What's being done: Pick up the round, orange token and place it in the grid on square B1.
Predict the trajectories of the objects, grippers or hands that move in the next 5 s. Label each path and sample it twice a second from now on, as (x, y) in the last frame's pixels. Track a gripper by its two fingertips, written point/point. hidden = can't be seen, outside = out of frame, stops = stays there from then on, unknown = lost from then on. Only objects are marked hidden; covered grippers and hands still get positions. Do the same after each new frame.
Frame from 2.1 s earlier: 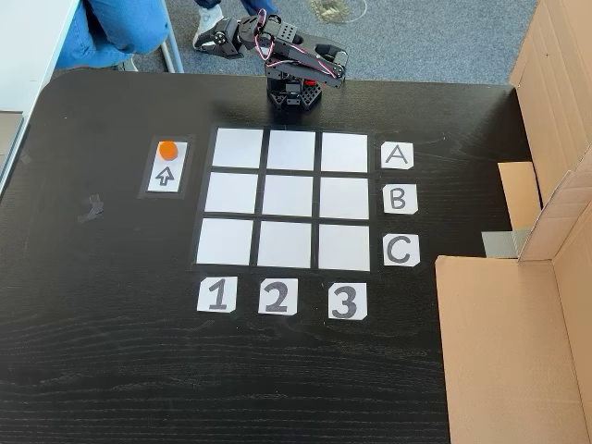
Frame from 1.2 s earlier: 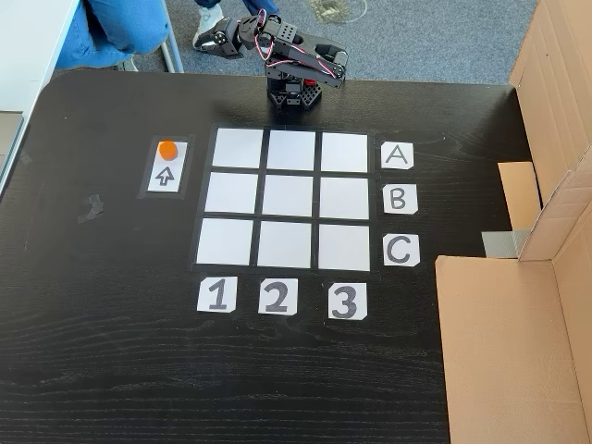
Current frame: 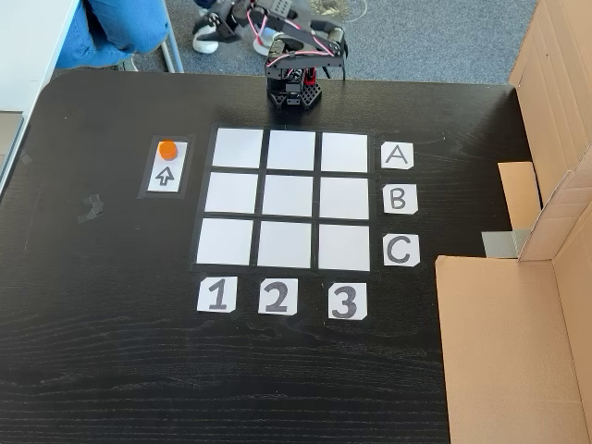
gripper: (195, 39)/(196, 37) (174, 41)/(179, 20) (152, 47)/(149, 11) (158, 66)/(140, 16) (187, 83)/(169, 38) (197, 101)/(167, 60) (188, 113)/(155, 74) (183, 121)/(150, 84) (182, 130)/(143, 95) (184, 140)/(145, 107) (172, 150)/(165, 144)

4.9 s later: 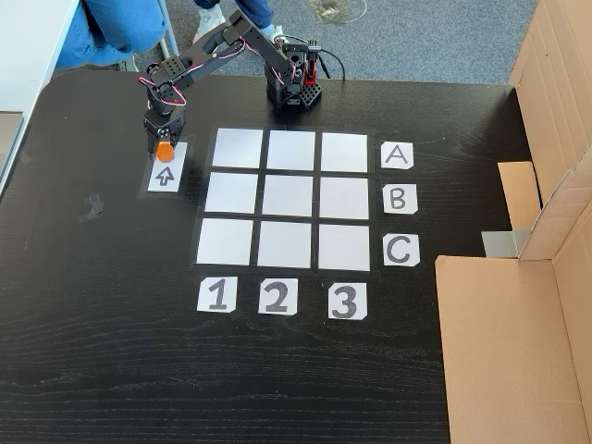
round orange token: (165, 152) (163, 151) (163, 136) (188, 133) (212, 143) (227, 157) (219, 172) (228, 188) stops
gripper: (174, 150)/(162, 139) (170, 149)/(163, 143) (162, 128)/(153, 123) (197, 127)/(186, 124) (228, 138)/(217, 137) (233, 151)/(223, 151) (226, 165)/(215, 165) (233, 180)/(222, 181) (233, 181)/(205, 183) (209, 154)/(155, 142) (150, 61)/(128, 18)

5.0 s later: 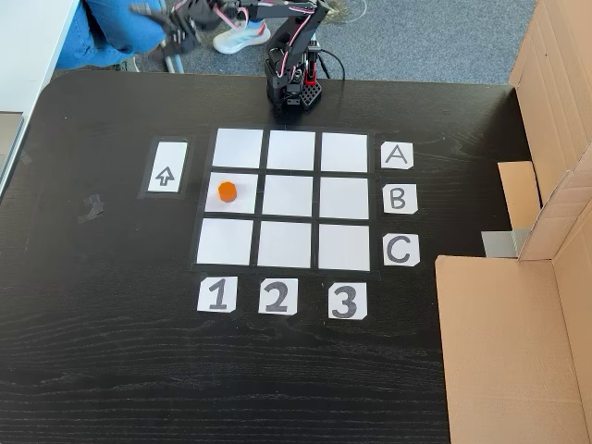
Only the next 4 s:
gripper: (150, 61)/(128, 18) (169, 26)/(169, 25) (203, 49)/(203, 49) (204, 56)/(204, 56) (199, 53)/(199, 53) (192, 46)/(192, 46) (192, 46)/(192, 46) (192, 46)/(192, 46) (203, 58)/(203, 58)

